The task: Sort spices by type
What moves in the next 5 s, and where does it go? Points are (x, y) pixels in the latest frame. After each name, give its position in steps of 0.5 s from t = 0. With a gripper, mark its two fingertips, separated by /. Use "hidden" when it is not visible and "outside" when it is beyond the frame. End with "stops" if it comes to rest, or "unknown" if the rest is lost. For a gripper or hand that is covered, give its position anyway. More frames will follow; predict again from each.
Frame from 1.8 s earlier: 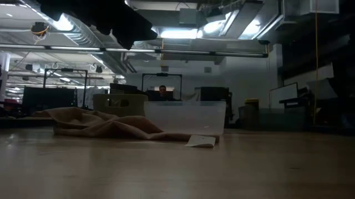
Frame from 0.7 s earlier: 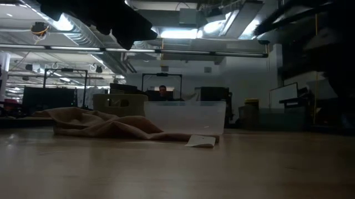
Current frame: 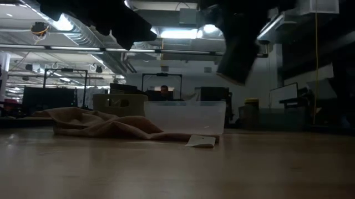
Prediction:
dark blue-green spice container: (239, 61) (204, 75) (202, 88) (199, 101) (197, 112) (195, 113) (194, 114) stops
robot's left gripper: (154, 37)/(150, 29) (154, 37)/(150, 30) (152, 40)/(147, 33) (149, 36)/(144, 28) (148, 33)/(141, 26) (148, 34)/(141, 26) (148, 33)/(141, 25) (138, 16)/(131, 7) (137, 17)/(129, 8) (122, 13)/(113, 4) (110, 26)/(103, 19)
robot's right gripper: (241, 54)/(233, 54) (203, 71)/(199, 70) (204, 95)/(200, 94) (198, 102)/(195, 101) (198, 105)/(194, 103) (196, 105)/(193, 102) (192, 104)/(190, 102) (194, 105)/(190, 101) (207, 97)/(201, 95) (217, 55)/(213, 60) outside/(247, 18)

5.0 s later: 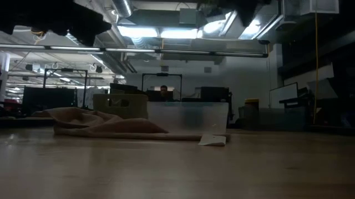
small spice jar with orange label: hidden hidden hidden hidden hidden hidden (339, 133) (271, 88) (218, 67) (200, 81) (201, 90)
robot's left gripper: (110, 26)/(103, 19) (104, 37)/(99, 30) (104, 37)/(98, 30) (104, 37)/(98, 30) (104, 40)/(97, 34) (104, 40)/(97, 34) (104, 40)/(98, 33) (104, 40)/(98, 33) (104, 37)/(98, 31) (104, 37)/(98, 31) (106, 38)/(100, 33)
robot's right gripper: outside/(247, 18) outside outside outside outside outside outside/(315, 123) (274, 80)/(247, 85) (214, 63)/(204, 64) (197, 79)/(194, 78) (197, 87)/(196, 87)

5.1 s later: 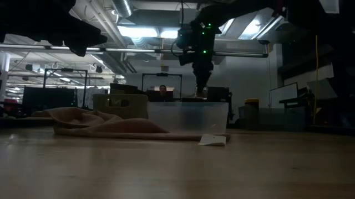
small spice jar with orange label: (201, 92) (202, 101) (203, 114) (202, 116) (201, 117) stops
robot's left gripper: (106, 39)/(101, 33) (106, 40)/(100, 34) (106, 40)/(100, 34) (106, 40)/(100, 34) (106, 40)/(100, 34) (106, 40)/(101, 34) (108, 43)/(105, 38) stops
robot's right gripper: (199, 88)/(199, 88) (198, 95)/(198, 95) (200, 110)/(199, 109) (199, 110)/(199, 109) (195, 109)/(196, 107) (196, 104)/(197, 102) (203, 80)/(204, 84) (207, 64)/(205, 70) (222, 27)/(217, 39) (341, 33)/(317, 44) outside

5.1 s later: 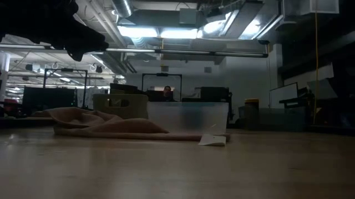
robot's left gripper: (108, 45)/(105, 39) (107, 48)/(104, 42) (106, 51)/(103, 45) (106, 51)/(103, 45) (102, 63)/(99, 58) (92, 83)/(87, 82) (90, 61)/(87, 58) (88, 54)/(83, 49) (79, 55)/(71, 49) stops

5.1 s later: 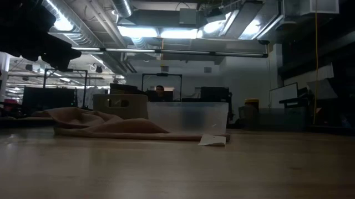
tall dark spice bottle: hidden hidden hidden hidden hidden hidden hidden hidden (286, 130) (208, 108) (150, 67)
robot's left gripper: (79, 56)/(71, 50) (79, 56)/(71, 50) (79, 56)/(71, 50) (79, 56)/(71, 50) (79, 56)/(71, 51) (79, 56)/(71, 51) (79, 56)/(71, 51) (79, 56)/(71, 51) (79, 56)/(71, 50) (79, 56)/(71, 51) (82, 44)/(74, 38)
robot's right gripper: outside outside outside outside outside outside outside outside (259, 131)/(270, 134) (187, 102)/(204, 117) (129, 53)/(147, 80)

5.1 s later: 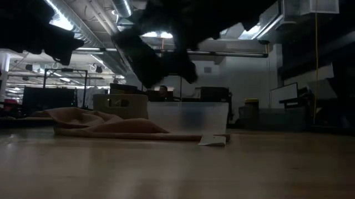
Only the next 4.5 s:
tall dark spice bottle: (139, 59) (142, 38) (145, 18) (149, 8) (150, 4) stops
robot's left gripper: (82, 44)/(74, 38) (84, 29)/(76, 23) (90, 11)/(82, 4) (106, 7)/(104, 6) outside (134, 1)/(139, 1) (141, 4)/(148, 3) (147, 2)/outside outside outside
robot's right gripper: (118, 36)/(135, 65) outside/(121, 19) outside/(132, 16) outside/(137, 3) outside/(140, 1) outside outside outside outside outside

